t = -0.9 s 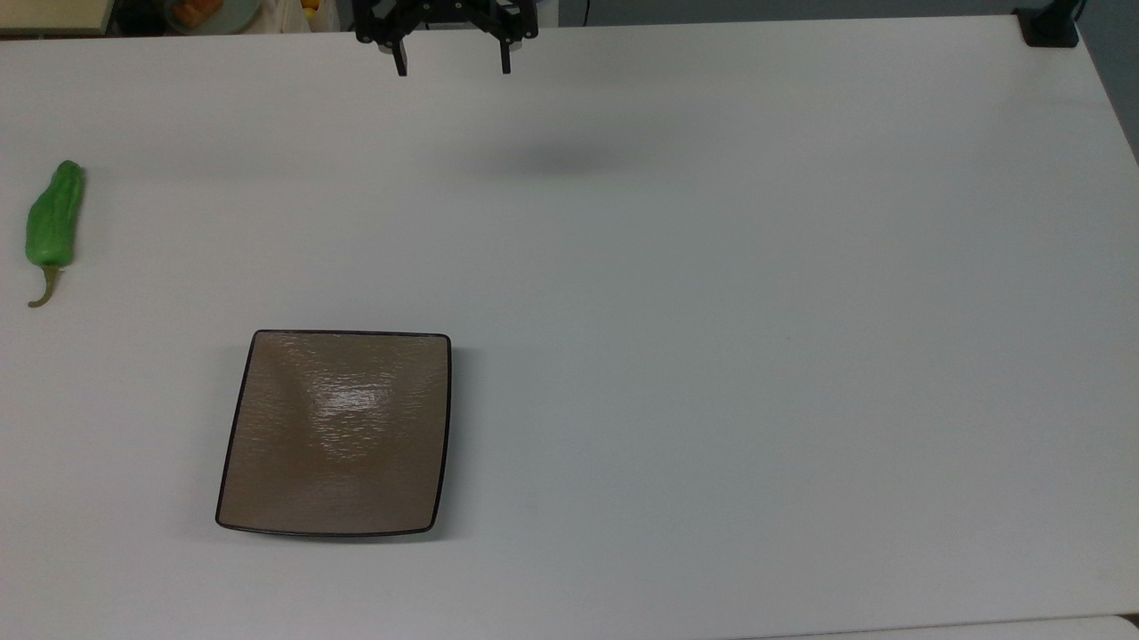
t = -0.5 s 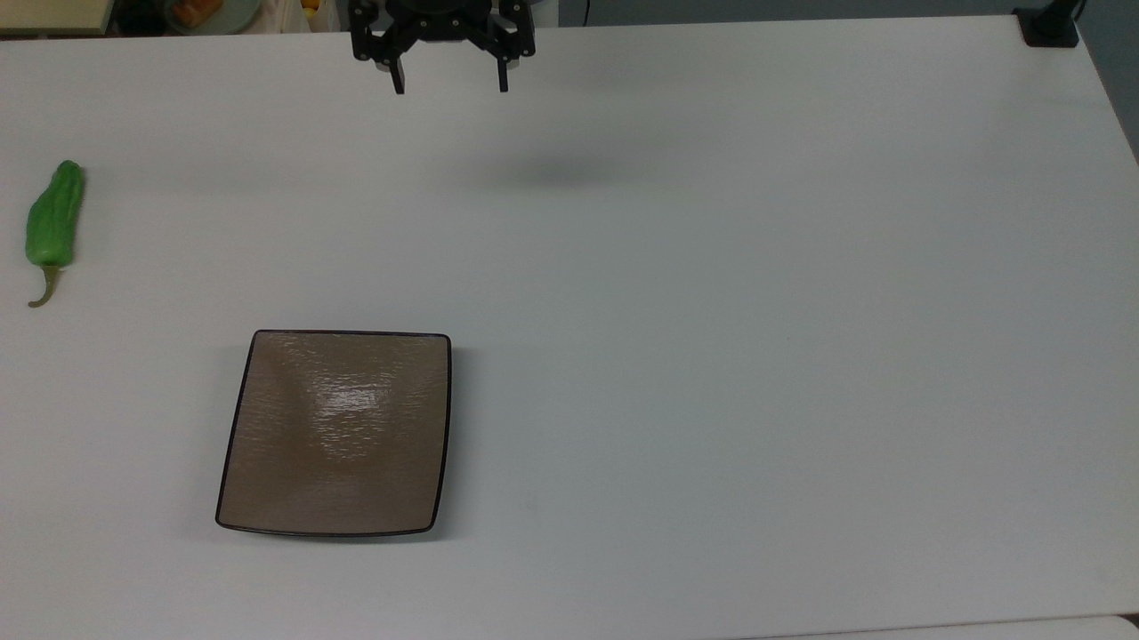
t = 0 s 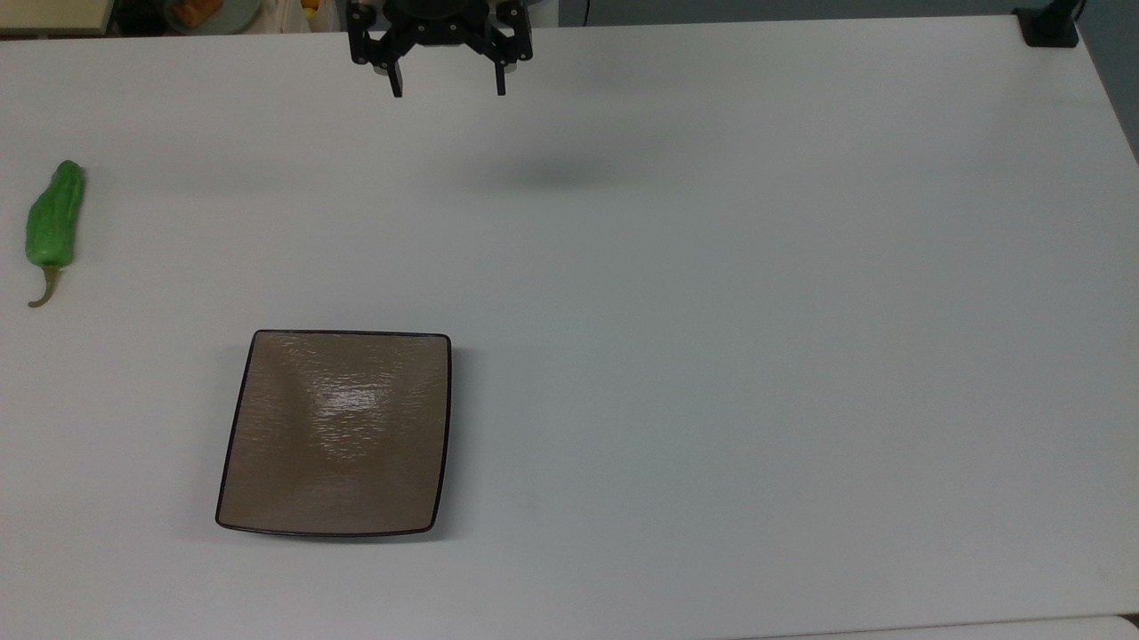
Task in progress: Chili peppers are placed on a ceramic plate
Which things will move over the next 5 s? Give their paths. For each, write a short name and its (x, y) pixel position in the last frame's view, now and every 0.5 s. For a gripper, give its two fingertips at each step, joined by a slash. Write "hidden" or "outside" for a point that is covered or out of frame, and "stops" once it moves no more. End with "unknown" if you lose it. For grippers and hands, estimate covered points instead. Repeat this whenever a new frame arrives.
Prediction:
gripper: (403, 90)/(496, 88) (386, 93)/(481, 92) (339, 111)/(436, 110) (246, 109)/(345, 114) (174, 147)/(273, 157) (121, 185)/(217, 200) (100, 188)/(191, 206) (57, 189)/(145, 207) (29, 205)/(115, 225) (8, 199)/(93, 218) (5, 206)/(89, 225)

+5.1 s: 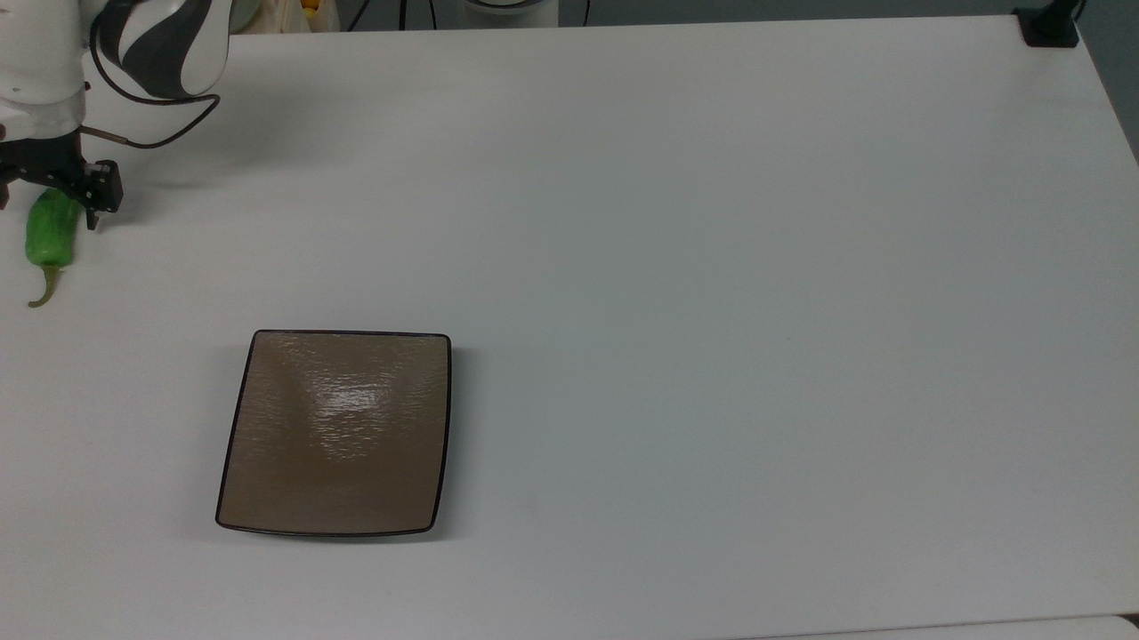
green chili pepper: (55, 224) (55, 224) (50, 224) (54, 241) (66, 250) (134, 285) (208, 324) (281, 359) (326, 402) (334, 407) (336, 407)
gripper: (5, 205)/(88, 225) (15, 209)/(79, 224) (29, 216)/(66, 224) (34, 232)/(72, 240) (46, 242)/(84, 252) (130, 277)/(166, 288) (198, 312)/(230, 324) (278, 347)/(311, 358) (296, 366)/(343, 382) (282, 345)/(355, 369) (322, 218)/(410, 226)

